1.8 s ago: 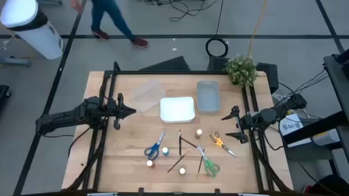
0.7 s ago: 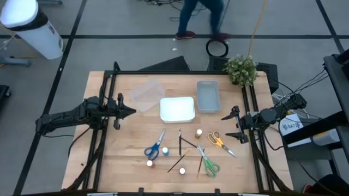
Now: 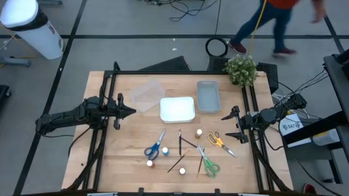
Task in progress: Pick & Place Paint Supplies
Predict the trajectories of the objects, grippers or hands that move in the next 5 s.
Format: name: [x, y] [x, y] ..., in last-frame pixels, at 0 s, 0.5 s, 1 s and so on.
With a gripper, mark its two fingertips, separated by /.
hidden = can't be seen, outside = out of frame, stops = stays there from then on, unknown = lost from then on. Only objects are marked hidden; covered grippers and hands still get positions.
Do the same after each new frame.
robot's right gripper: [225, 134]/[221, 120] [225, 134]/[221, 120] [225, 134]/[221, 120] [225, 134]/[221, 120] [225, 134]/[221, 120] [225, 134]/[221, 120] [227, 132]/[222, 120] [228, 131]/[222, 119] [227, 125]/[224, 112] [213, 131]/[213, 119] [208, 133]/[208, 121]

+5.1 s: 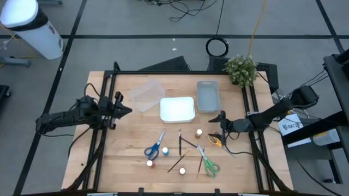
ochre paint bottle with white cap: [198, 134] [198, 134] [198, 134] [196, 132] [192, 129] [188, 125] [186, 122] [187, 118] [187, 115] [187, 111] [191, 117]
robot's left gripper: [132, 110]/[132, 111] [131, 115]/[131, 117] [136, 110]/[136, 111] [138, 106]/[138, 107] [138, 107]/[138, 108] [154, 99]/[154, 100] [179, 105]/[179, 110] [187, 106]/[188, 116] [189, 107]/[189, 114] [189, 107]/[189, 111] [184, 98]/[185, 101]
robot's right gripper: [207, 134]/[207, 122] [202, 139]/[201, 127] [197, 140]/[196, 128] [197, 140]/[196, 131] [195, 136]/[195, 131] [186, 132]/[185, 127] [185, 120]/[185, 115] [185, 116]/[185, 111] [185, 116]/[185, 111] [184, 116]/[184, 110] [187, 120]/[187, 109]

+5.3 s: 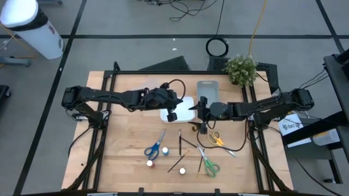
ochre paint bottle with white cap: [196, 127] [204, 126] [208, 118] [209, 118] [209, 122] [204, 127] [196, 128] [193, 125] [191, 120] [178, 99] [182, 103]
robot's left gripper: [182, 101]/[182, 101] [180, 101]/[181, 102] [180, 101]/[181, 102] [180, 101]/[181, 102] [180, 101]/[181, 102] [186, 111]/[187, 116] [190, 118]/[189, 128] [190, 118]/[189, 127] [189, 113]/[189, 118] [173, 96]/[172, 101] [181, 102]/[179, 107]
robot's right gripper: [188, 121]/[188, 109] [203, 132]/[204, 121] [212, 127]/[214, 118] [214, 133]/[215, 124] [214, 130]/[216, 123] [209, 132]/[209, 128] [201, 129]/[201, 125] [197, 128]/[197, 124] [201, 129]/[201, 121] [196, 118]/[199, 108] [190, 105]/[192, 96]

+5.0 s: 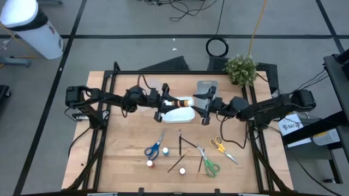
ochre paint bottle with white cap: [182, 103] [185, 106] [189, 105] [199, 97] [210, 87] [203, 90] stops
robot's left gripper: [181, 102]/[179, 107] [183, 104]/[182, 109] [183, 104]/[182, 110] [182, 94]/[183, 108] [182, 94]/[183, 106] [182, 94]/[183, 106] [182, 94]/[183, 106] [175, 101]/[176, 114] [159, 122]/[161, 136] [138, 146]/[142, 157] [137, 161]/[142, 171]
robot's right gripper: [190, 105]/[192, 96] [191, 111]/[191, 103] [192, 110]/[192, 105] [205, 96]/[207, 92] [209, 85]/[211, 83] [202, 89]/[204, 86] [200, 89]/[203, 85] [204, 90]/[209, 83] [206, 109]/[207, 100] [206, 125]/[205, 115] [208, 133]/[205, 122]

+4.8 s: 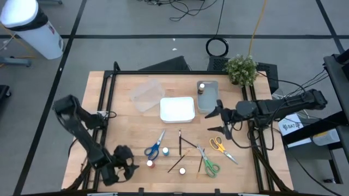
red paint bottle with white cap: [151, 164] [151, 164] [151, 164] [151, 164] [151, 164] [154, 160] [171, 146] [185, 150] [189, 152] stops
robot's left gripper: [134, 158]/[139, 168] [142, 162]/[145, 174] [147, 157]/[151, 169] [154, 155]/[158, 167] [155, 159]/[157, 166] [159, 158]/[159, 163] [180, 143]/[180, 148] [192, 151]/[192, 156] stops
robot's right gripper: [207, 129]/[204, 119] [210, 141]/[206, 130] [206, 149]/[201, 139] [204, 150]/[200, 140] [207, 154]/[201, 144] [208, 156]/[202, 146] [203, 148]/[201, 136] [191, 149]/[191, 138] [187, 153]/[186, 142] [187, 152]/[187, 147] [187, 153]/[186, 149]

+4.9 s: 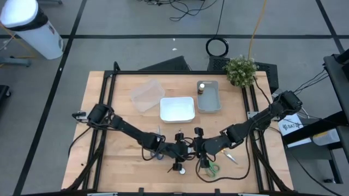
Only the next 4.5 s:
red paint bottle with white cap: [189, 151] [189, 150] [195, 141] [202, 132] [208, 97] [212, 86] [213, 87] stops
robot's left gripper: [192, 151]/[191, 157] [191, 146]/[191, 154] [184, 143]/[183, 153] [161, 121]/[163, 130] [156, 115]/[158, 123] [155, 113]/[156, 121] [148, 106]/[150, 114] [148, 99]/[151, 106] [149, 99]/[152, 107] [150, 102]/[152, 109]
robot's right gripper: [187, 153]/[186, 149] [188, 152]/[188, 147] [194, 144]/[194, 140] [201, 132]/[202, 128] [208, 93]/[211, 91] [211, 84]/[213, 82] [212, 86]/[215, 84] stops

